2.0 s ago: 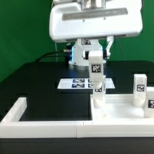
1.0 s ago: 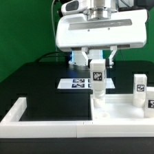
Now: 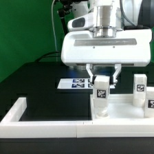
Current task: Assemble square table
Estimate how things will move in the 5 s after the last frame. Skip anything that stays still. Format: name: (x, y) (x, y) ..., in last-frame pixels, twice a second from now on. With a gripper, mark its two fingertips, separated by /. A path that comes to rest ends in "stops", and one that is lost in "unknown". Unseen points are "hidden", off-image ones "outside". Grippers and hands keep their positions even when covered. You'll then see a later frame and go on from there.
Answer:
white table leg: (102, 95) (102, 101) (101, 101) (98, 101) (98, 101) (98, 101) (98, 101) (99, 101) (99, 101) (99, 101) (100, 101)
gripper: (96, 84)/(109, 84) (97, 90)/(110, 91) (97, 90)/(111, 91) (90, 90)/(118, 92) (90, 90)/(118, 92) (85, 87)/(114, 86) (88, 87)/(116, 85) (87, 90)/(115, 89) (95, 89)/(106, 90) (99, 89)/(105, 92) (99, 89)/(105, 92)

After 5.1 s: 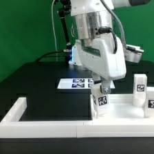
white table leg: (100, 101) (100, 100) (100, 100) (100, 100) (101, 100) (103, 100) stops
gripper: (99, 89)/(105, 92) (98, 87)/(107, 94) (85, 89)/(110, 92) (79, 91)/(107, 91) (88, 90)/(116, 90) (96, 90)/(108, 91) (96, 90)/(103, 92) (100, 89)/(99, 93) (103, 87)/(117, 91) (91, 91)/(118, 92) (97, 92)/(109, 93)

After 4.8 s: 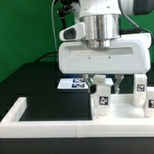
gripper: (92, 92)/(115, 93) (98, 92)/(108, 93) (103, 92)/(104, 95) (102, 92)/(108, 98) (96, 94)/(114, 98) (94, 94)/(118, 95) (98, 94)/(108, 95) (107, 94)/(107, 97) (104, 93)/(114, 98) (93, 94)/(117, 97) (93, 94)/(115, 96)

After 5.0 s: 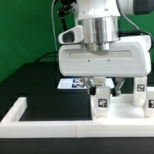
gripper: (93, 94)/(115, 96) (97, 94)/(107, 96) (103, 94)/(103, 97) (103, 92)/(109, 99) (98, 94)/(114, 99) (94, 95)/(115, 97) (98, 95)/(107, 97) (105, 95)/(103, 99) (106, 95)/(102, 99) (101, 93)/(109, 100) (95, 95)/(120, 99)

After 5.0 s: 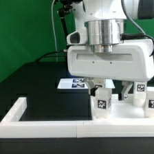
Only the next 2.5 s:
gripper: (95, 95)/(120, 99) (99, 97)/(109, 99) (103, 95)/(107, 99) (105, 96)/(101, 99) (107, 93)/(99, 100) (107, 65)/(101, 68)

